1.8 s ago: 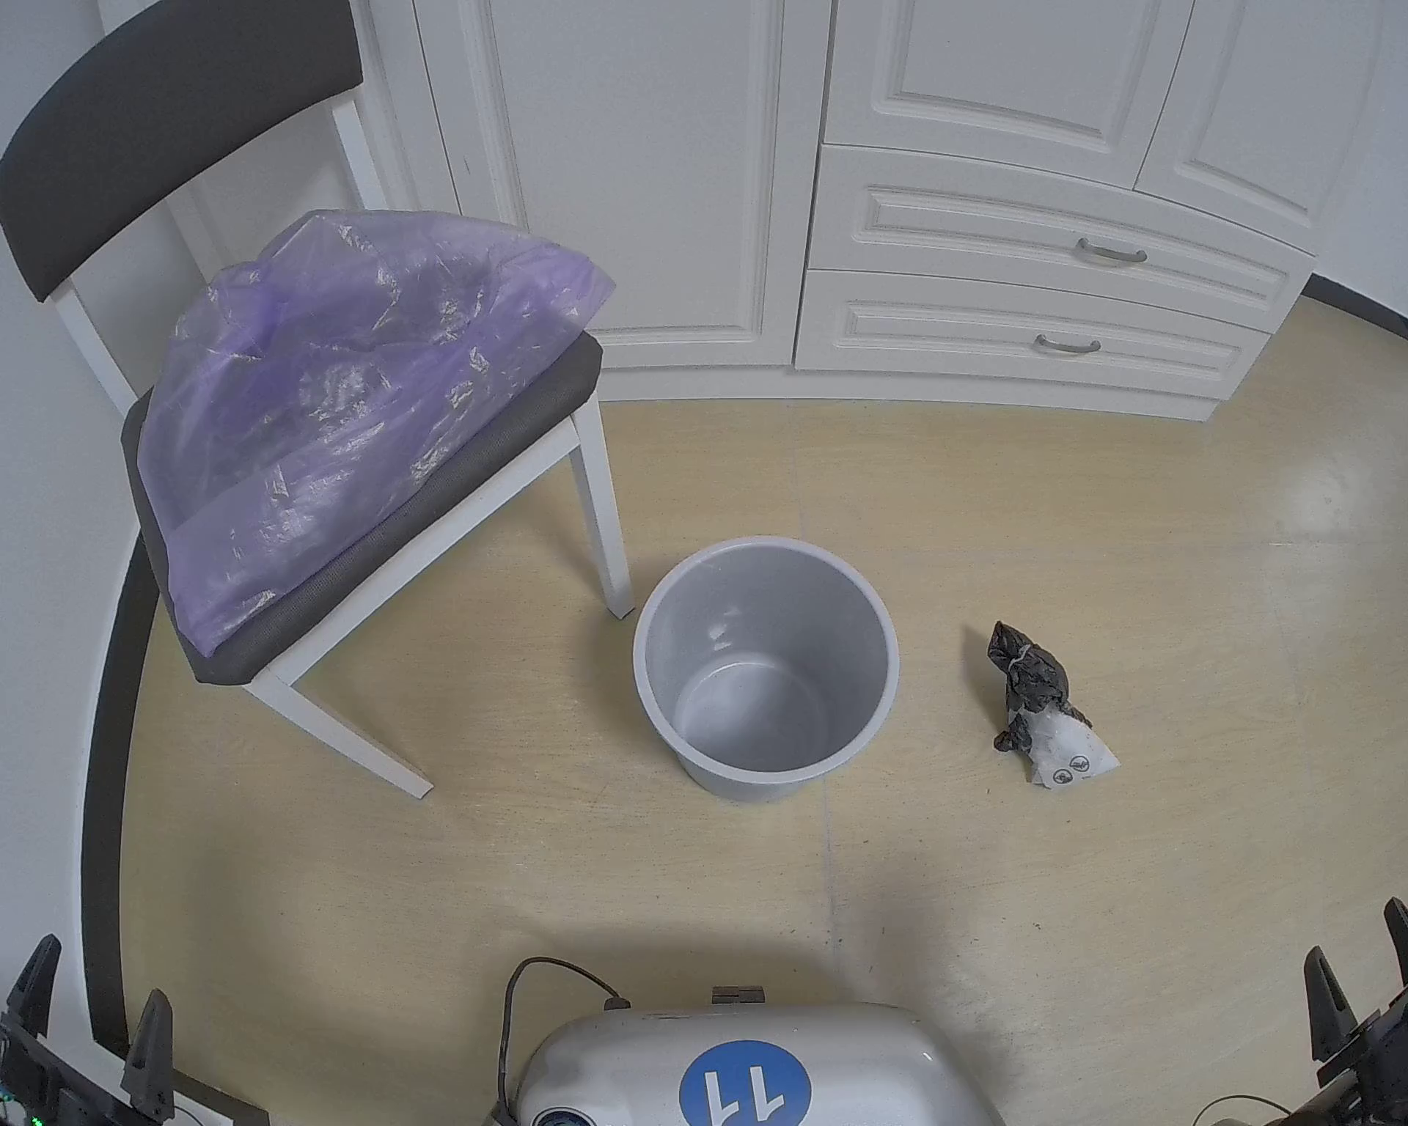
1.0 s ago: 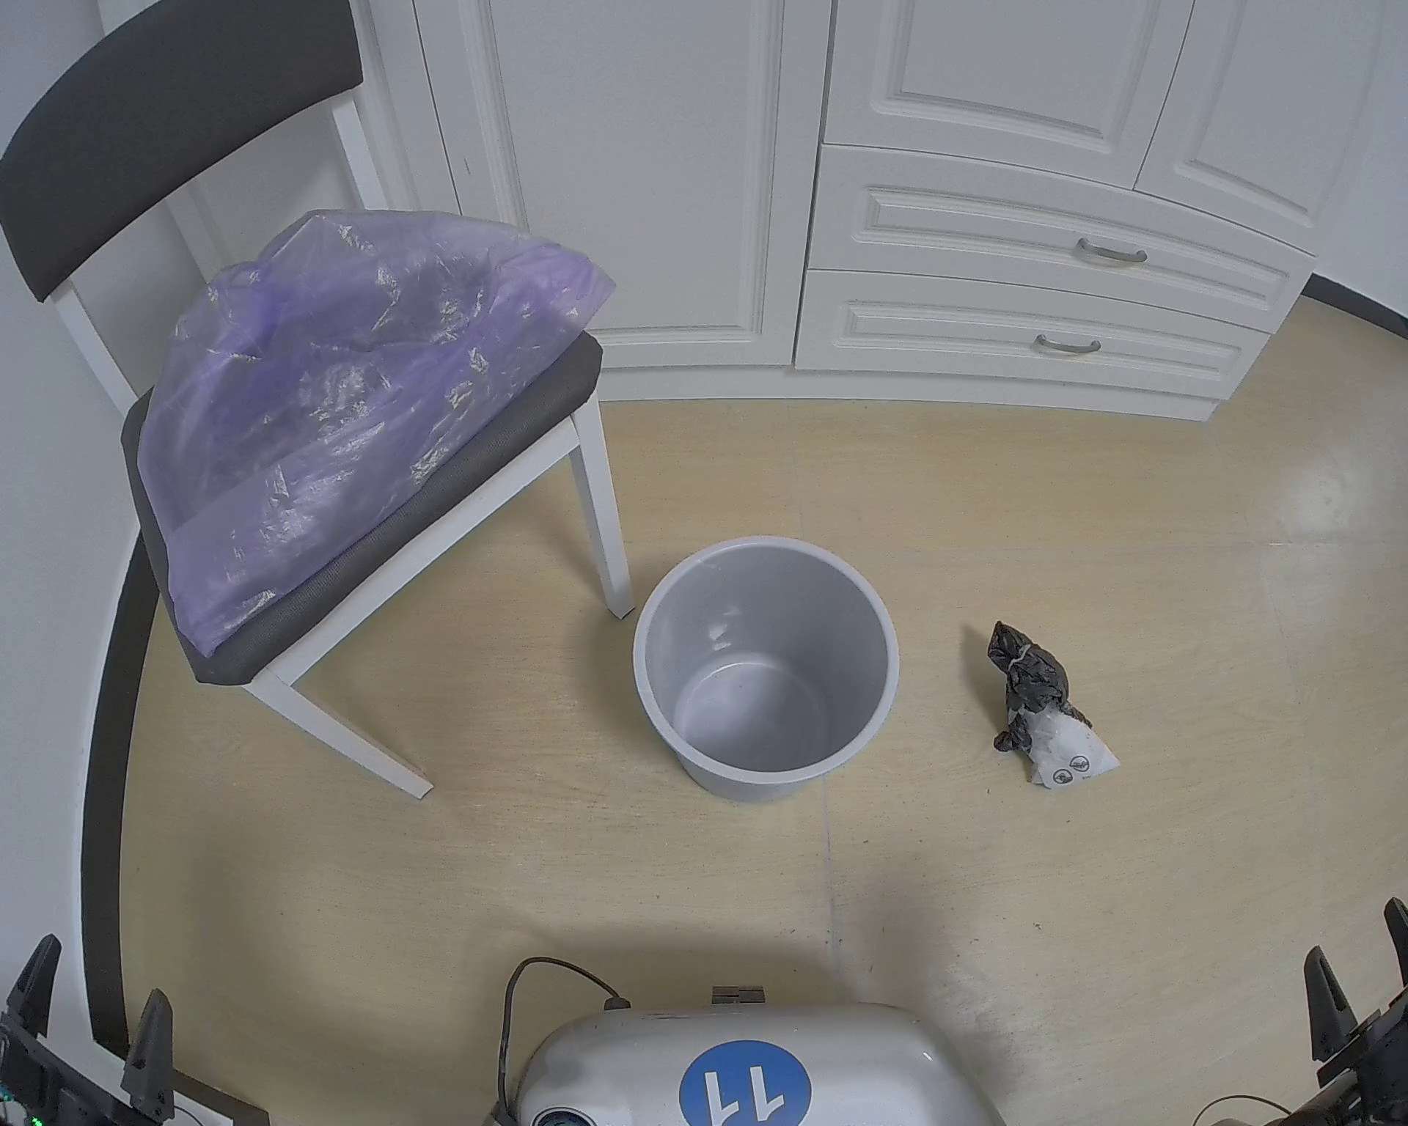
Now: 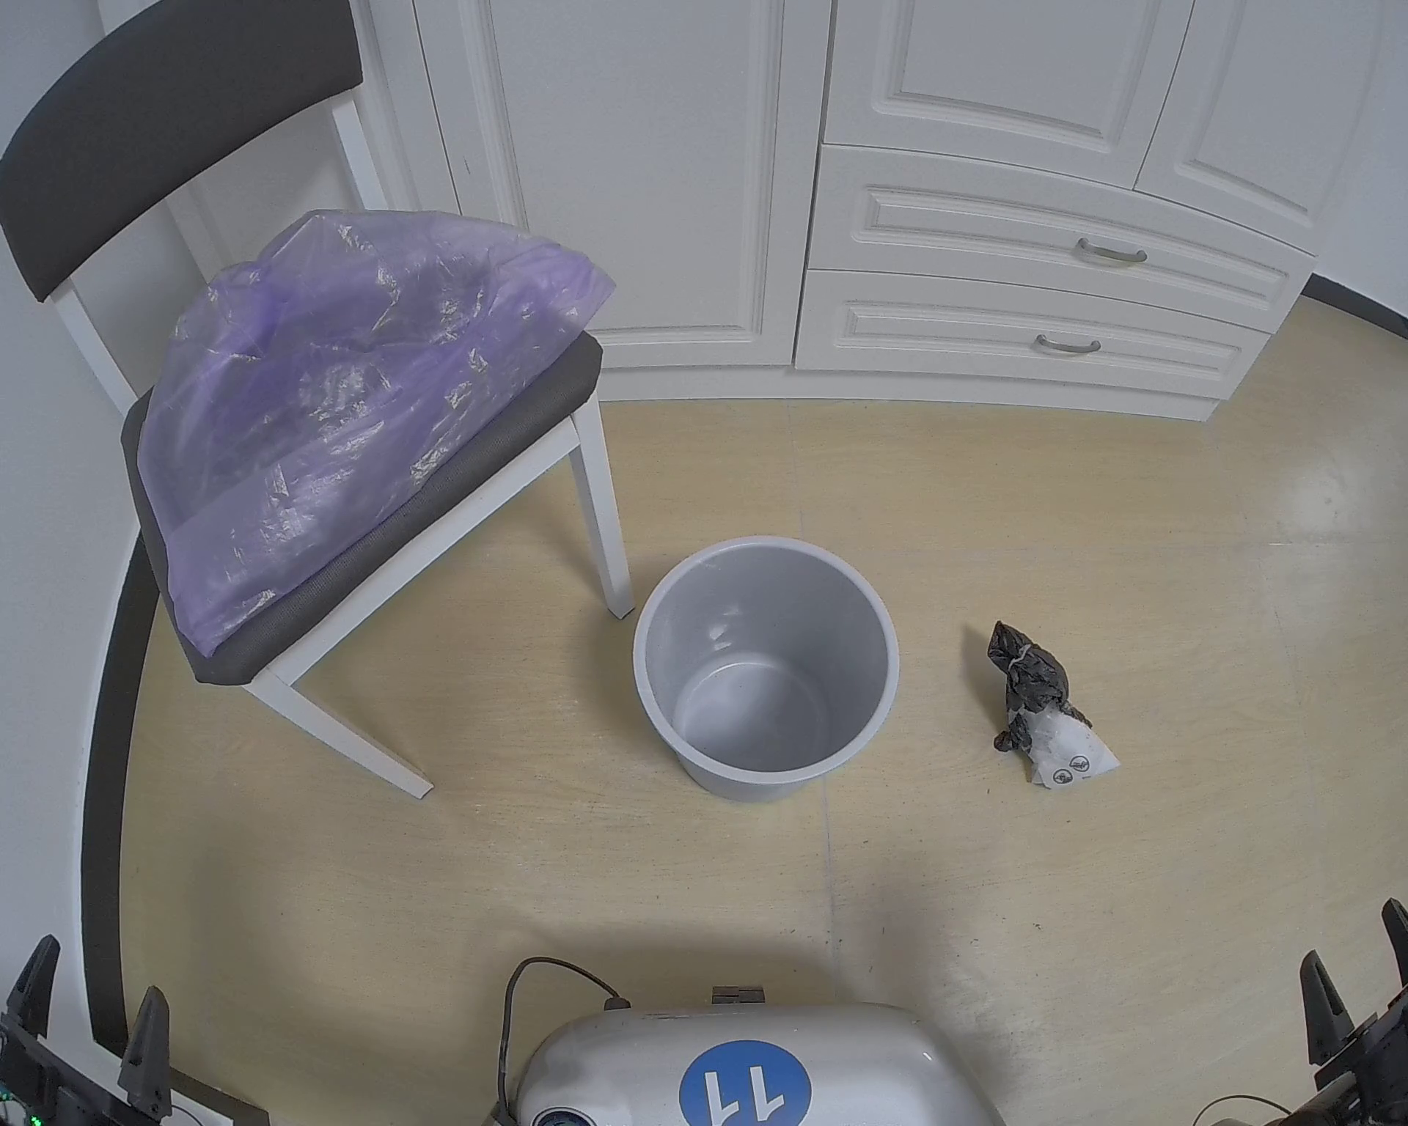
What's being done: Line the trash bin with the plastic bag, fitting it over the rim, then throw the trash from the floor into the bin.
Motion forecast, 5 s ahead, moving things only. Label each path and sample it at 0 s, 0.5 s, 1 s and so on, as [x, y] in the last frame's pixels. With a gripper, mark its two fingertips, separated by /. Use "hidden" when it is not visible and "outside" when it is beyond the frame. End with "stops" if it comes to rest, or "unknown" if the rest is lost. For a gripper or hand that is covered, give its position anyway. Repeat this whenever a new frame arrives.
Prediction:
robot's left gripper: [59, 947]/[159, 994] [62, 948]/[160, 995] [62, 947]/[163, 998] [61, 945]/[165, 1000] [59, 945]/[160, 995] [3, 886]/[83, 938] [16, 899]/[116, 964] [13, 863]/[121, 935] [13, 831]/[120, 900] [10, 742]/[113, 798] [37, 677]/[144, 727]
robot's right gripper: [1311, 957]/[1387, 908] [1313, 955]/[1387, 908] [1311, 957]/[1387, 908] [1313, 955]/[1388, 907] [1384, 896]/outside outside outside outside outside outside outside

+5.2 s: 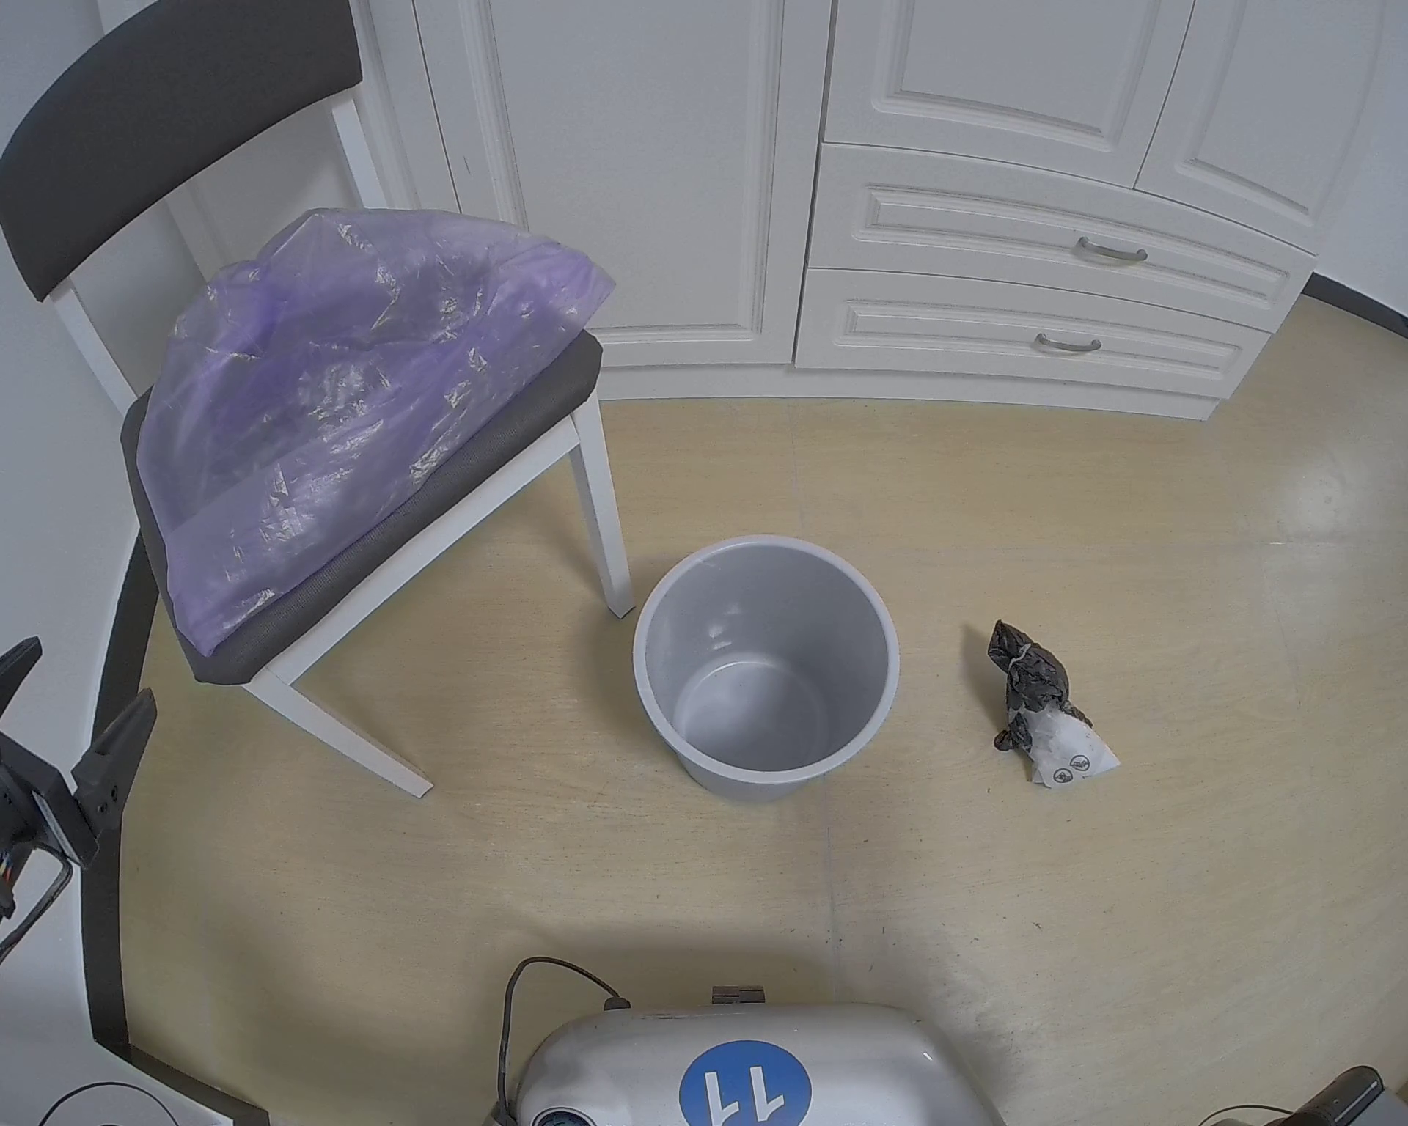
purple plastic bag: [348, 392] [345, 378] [343, 365] [341, 352] [344, 368] [345, 374] [345, 374] [345, 374] [344, 369] [345, 361] [349, 354]
robot's left gripper: [41, 653]/[149, 702] [74, 591]/[184, 654] [116, 546]/[216, 603] [53, 460]/[151, 482] [50, 450]/[146, 451] [118, 621]/[224, 688] [120, 599]/[227, 647] [109, 590]/[213, 627] [94, 587]/[194, 602] [92, 552]/[192, 561] [101, 500]/[199, 499]
robot's right gripper: outside [1358, 585]/[1397, 584] [1297, 573]/[1348, 592] [1300, 560]/[1353, 584] [1299, 563]/[1352, 587] [1296, 576]/[1349, 595] [1293, 583]/[1346, 600] [1296, 581]/[1349, 599] [1295, 587]/[1347, 604] [1291, 598]/[1345, 612] [1285, 602]/[1338, 612]

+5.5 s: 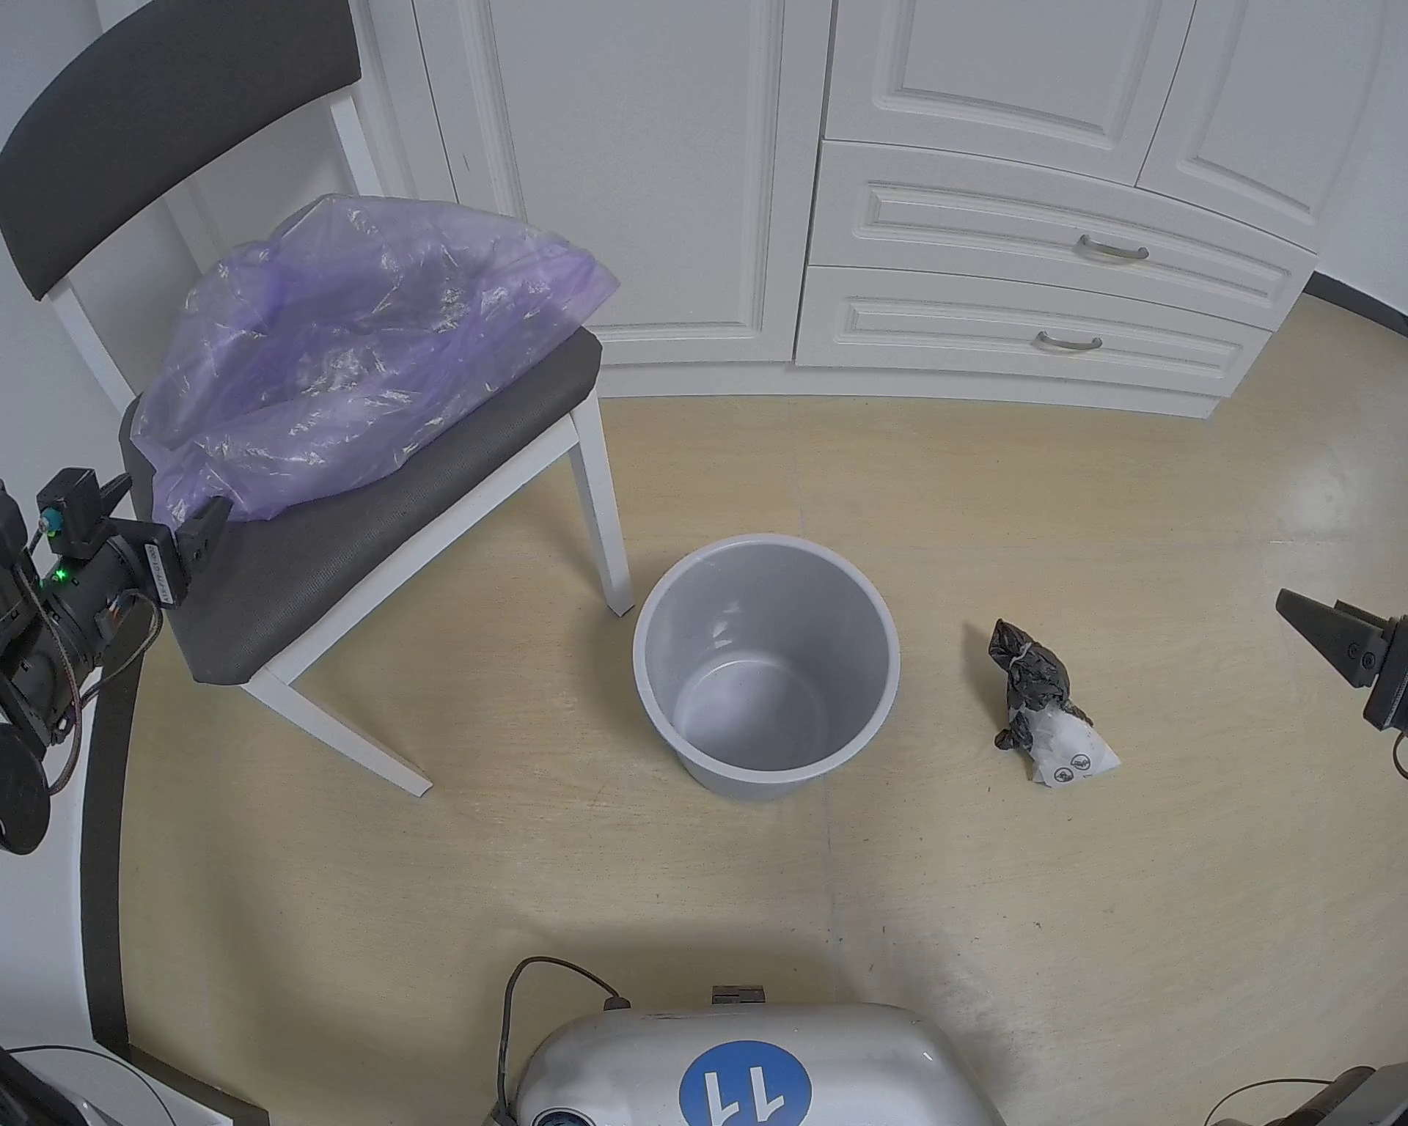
purple plastic bag: [352, 347] [352, 343] [345, 330] [345, 336] [350, 334] [370, 334] [400, 352] [411, 385] [445, 427] [475, 507] [545, 589]
robot's left gripper: [129, 488]/[225, 497] [123, 480]/[213, 481] [128, 459]/[167, 457] [163, 470]/[168, 469] [173, 425]/[178, 424] [220, 405]/[226, 403] [266, 401]/[274, 400] [285, 457]/[293, 457] [327, 477]/[336, 479] [293, 478]/[299, 485] [341, 437]/[347, 440]
robot's right gripper: [1284, 601]/[1337, 611] [1274, 608]/[1329, 618] [1273, 609]/[1328, 620] [1264, 620]/[1318, 625] [1263, 645]/[1327, 640] [1284, 644]/[1352, 639] [1289, 633]/[1367, 619] [1251, 689]/[1333, 655] [1267, 695]/[1346, 647] [1223, 729]/[1302, 682] [1203, 759]/[1281, 700]

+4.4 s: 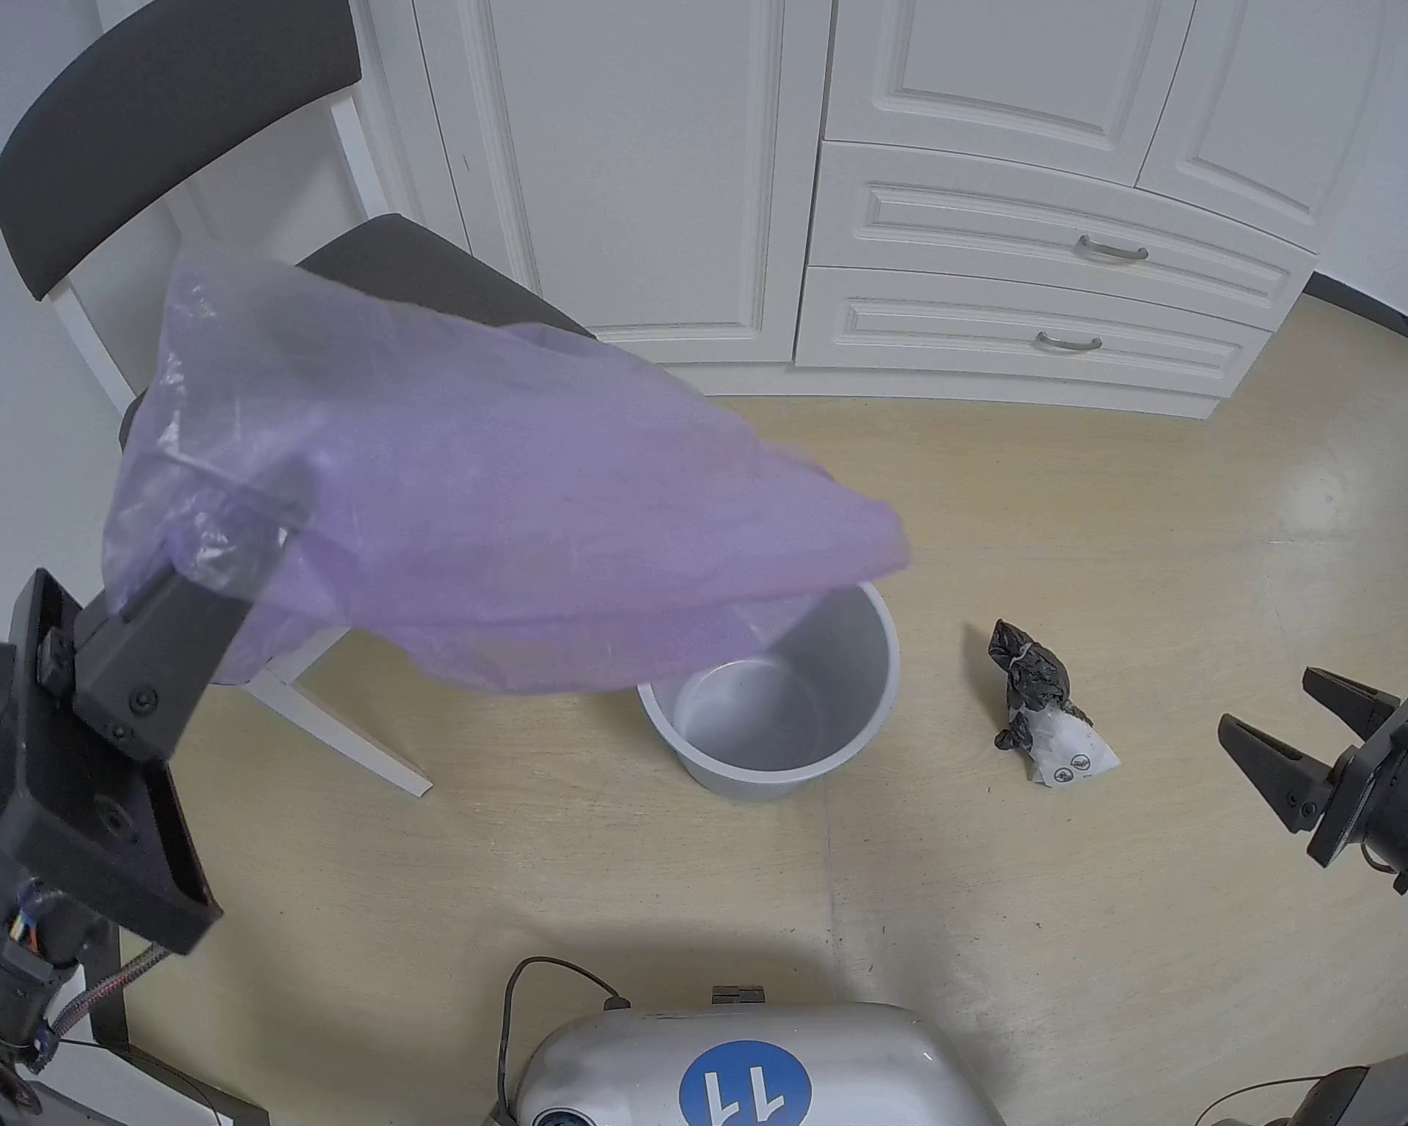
purple plastic bag: [462, 493] [541, 583] [554, 582] [520, 453] [516, 378] [530, 378] [524, 391] [509, 387] [592, 398] [668, 492] [773, 592]
robot's left gripper: [302, 481]/[308, 488] [330, 438]/[336, 442] [409, 258]/[416, 254] [390, 121]/[396, 111] [416, 106]/[424, 97] [436, 134]/[445, 126] [432, 133]/[441, 125] [415, 99]/[423, 89] [498, 170]/[508, 161] [589, 342]/[601, 339] [607, 490]/[617, 490]
robot's right gripper: [1227, 725]/[1307, 679] [1206, 754]/[1285, 697] [1181, 772]/[1259, 714] [1066, 878]/[1144, 786] [908, 877]/[1020, 798] [858, 741]/[976, 720] [878, 647]/[984, 659] [862, 668]/[956, 690] [921, 654]/[925, 655] [962, 670]/[967, 671] [1055, 581]/[1059, 582]

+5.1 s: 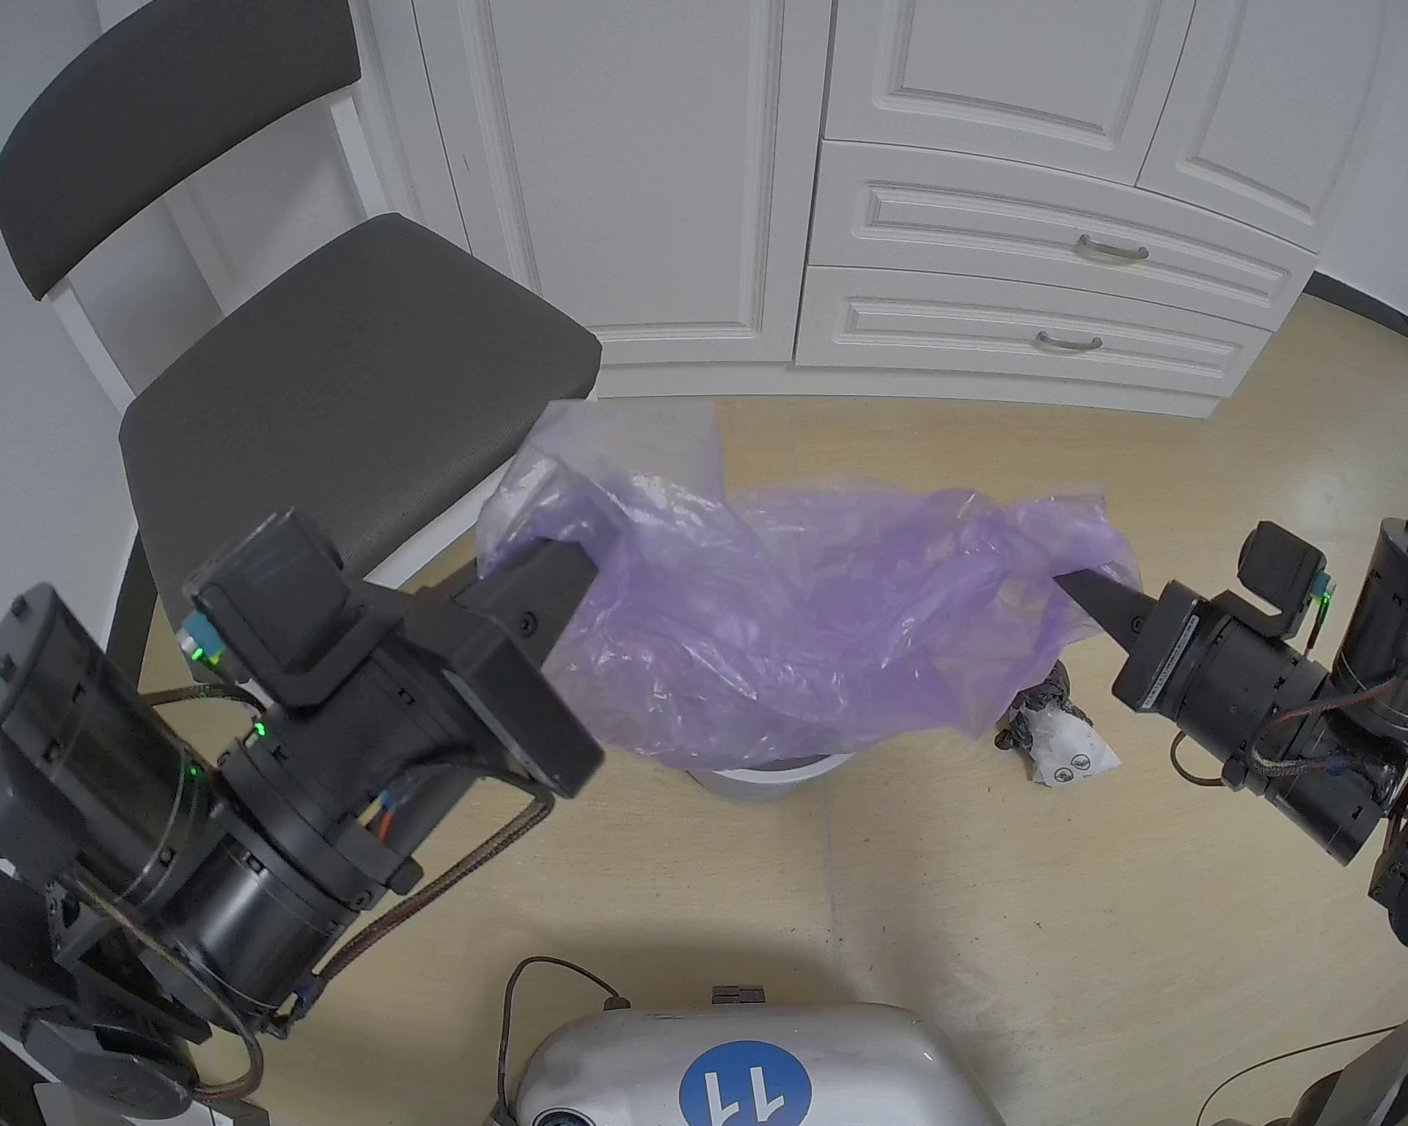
purple plastic bag: [788, 605] [841, 646] [856, 690] [823, 681] [818, 677] [810, 675] [805, 675] [796, 664] stops
robot's left gripper: [615, 506]/[625, 506] [642, 571]/[651, 571] [610, 694]/[732, 706] [539, 720]/[640, 725] [556, 738]/[657, 745] [582, 742]/[639, 745] [605, 725]/[611, 725] [605, 670]/[611, 671] [591, 644]/[597, 645] [593, 666]/[600, 668] [578, 623]/[586, 625]
robot's right gripper: [1060, 571]/[1064, 573] [1080, 551]/[1085, 554] [1009, 577]/[1013, 580] [1014, 537]/[1019, 540] [1012, 532]/[1016, 536] [1005, 571]/[1010, 575] [1001, 590]/[1006, 593] [1013, 597]/[1019, 599] [1017, 620]/[1023, 621] [1018, 643]/[1024, 643] [1041, 650]/[1048, 649]

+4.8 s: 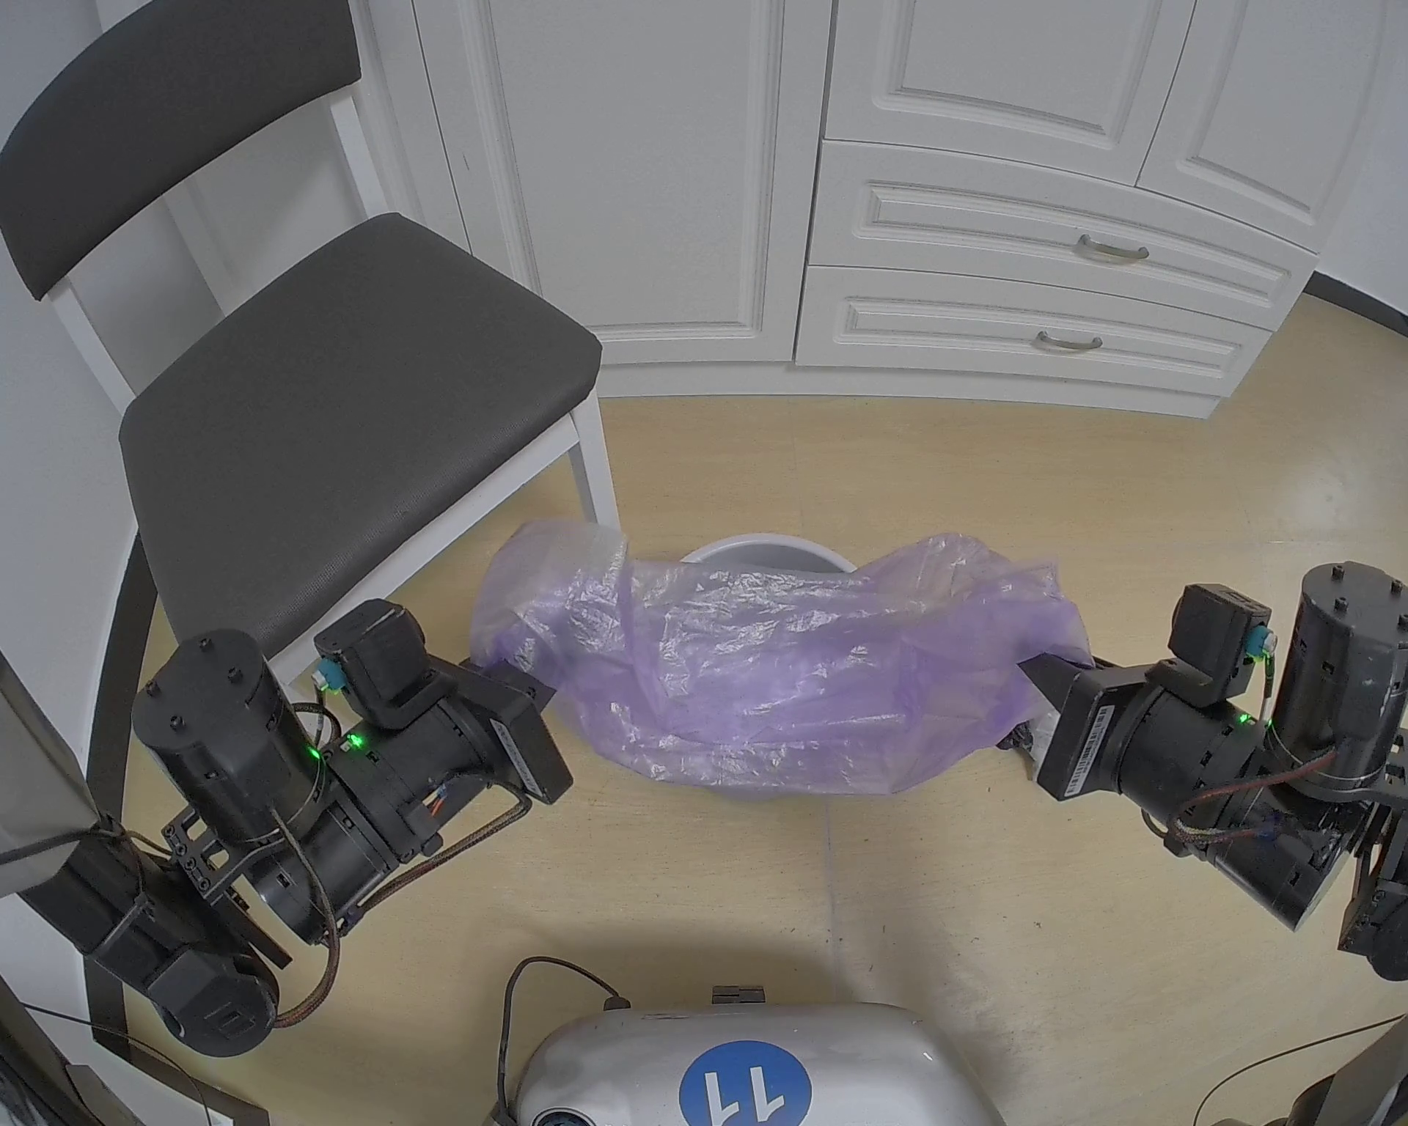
purple plastic bag: [783, 664] [794, 678] [804, 692] [814, 706] [802, 715] [785, 737] [786, 758] [792, 746] [783, 675] [799, 655] [807, 670]
robot's left gripper: [586, 622]/[593, 623] [579, 635]/[586, 638] [582, 623]/[589, 626] [571, 686]/[578, 690] [553, 631]/[560, 635] [541, 672]/[548, 677] [528, 680]/[536, 685] [526, 683]/[533, 686] [570, 594]/[579, 595] [568, 581]/[577, 584] [601, 545]/[610, 547]
robot's right gripper: [1022, 648]/[1029, 648] [1058, 670]/[1064, 668] [1088, 654]/[1094, 651] [1091, 671]/[1098, 668] [1075, 711]/[1081, 708] [1069, 753]/[1075, 750] [1065, 759]/[1071, 756] [1088, 731]/[1094, 728] [1046, 696]/[1053, 694] [1049, 688]/[1055, 686] [1050, 702]/[1056, 700]

